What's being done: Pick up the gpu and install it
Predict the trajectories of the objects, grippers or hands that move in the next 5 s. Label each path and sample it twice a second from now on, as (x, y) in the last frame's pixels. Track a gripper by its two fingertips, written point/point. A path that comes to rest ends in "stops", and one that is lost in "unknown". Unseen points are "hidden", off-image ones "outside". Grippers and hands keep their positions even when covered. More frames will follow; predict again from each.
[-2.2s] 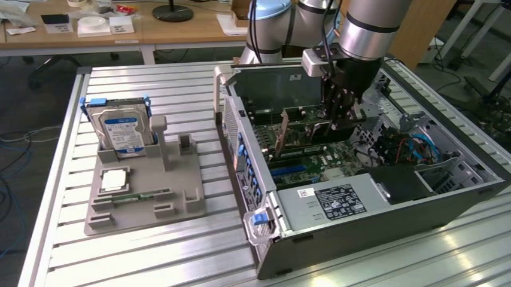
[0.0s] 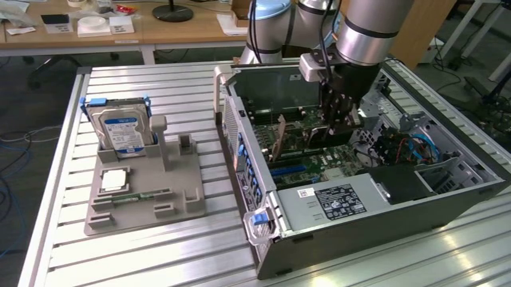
graphics card: (315, 137) (313, 139) (312, 140) (312, 140) (312, 140) (311, 140) (310, 140) (309, 141) (308, 141) stops

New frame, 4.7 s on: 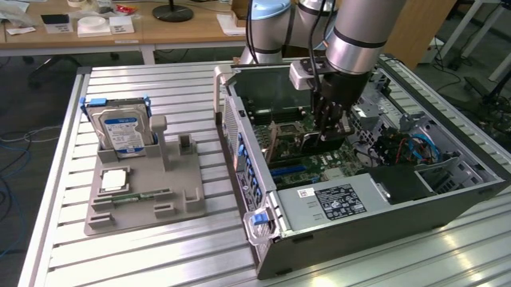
graphics card: (307, 143) (306, 145) (304, 147) (302, 149) (301, 151) (300, 152) (298, 152) (297, 153) stops
gripper: (316, 139)/(319, 145) (316, 140)/(319, 146) (314, 143)/(317, 149) (311, 145)/(314, 151) (310, 146)/(313, 153) (309, 148)/(312, 154) (307, 148)/(310, 155) (307, 149)/(310, 155) stops

